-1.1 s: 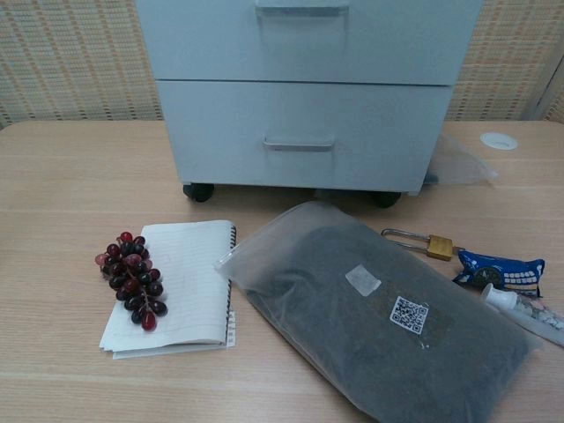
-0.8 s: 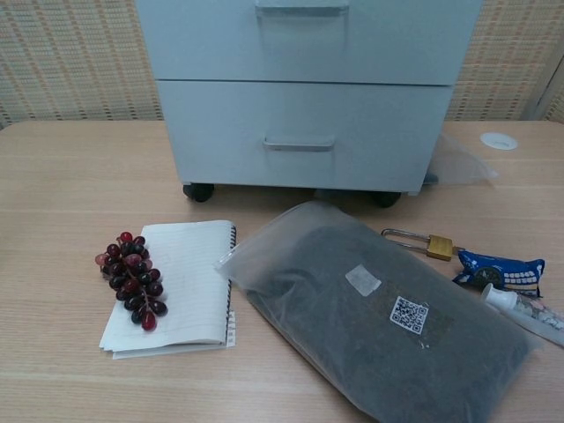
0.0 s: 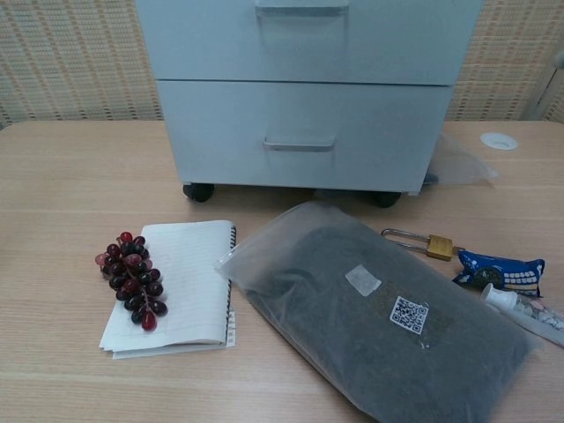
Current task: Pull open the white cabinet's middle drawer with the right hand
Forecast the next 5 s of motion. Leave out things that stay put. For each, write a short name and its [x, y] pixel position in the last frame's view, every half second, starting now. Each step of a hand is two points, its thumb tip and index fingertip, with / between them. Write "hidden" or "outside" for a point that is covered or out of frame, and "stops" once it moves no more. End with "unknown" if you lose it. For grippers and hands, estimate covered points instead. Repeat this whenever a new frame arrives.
white cabinet drawer with handle: [307, 35] [307, 35] [307, 35] [307, 35] [306, 36] [305, 41] [305, 49] [306, 56] stops
right robot hand: outside [476, 89]/[420, 2] [408, 69]/[357, 0] [378, 67]/[330, 0] [372, 66]/[325, 3] [375, 72]/[322, 10] [383, 79]/[323, 20] [390, 88]/[319, 31] [417, 78]/[335, 22] [454, 55]/[375, 0] outside

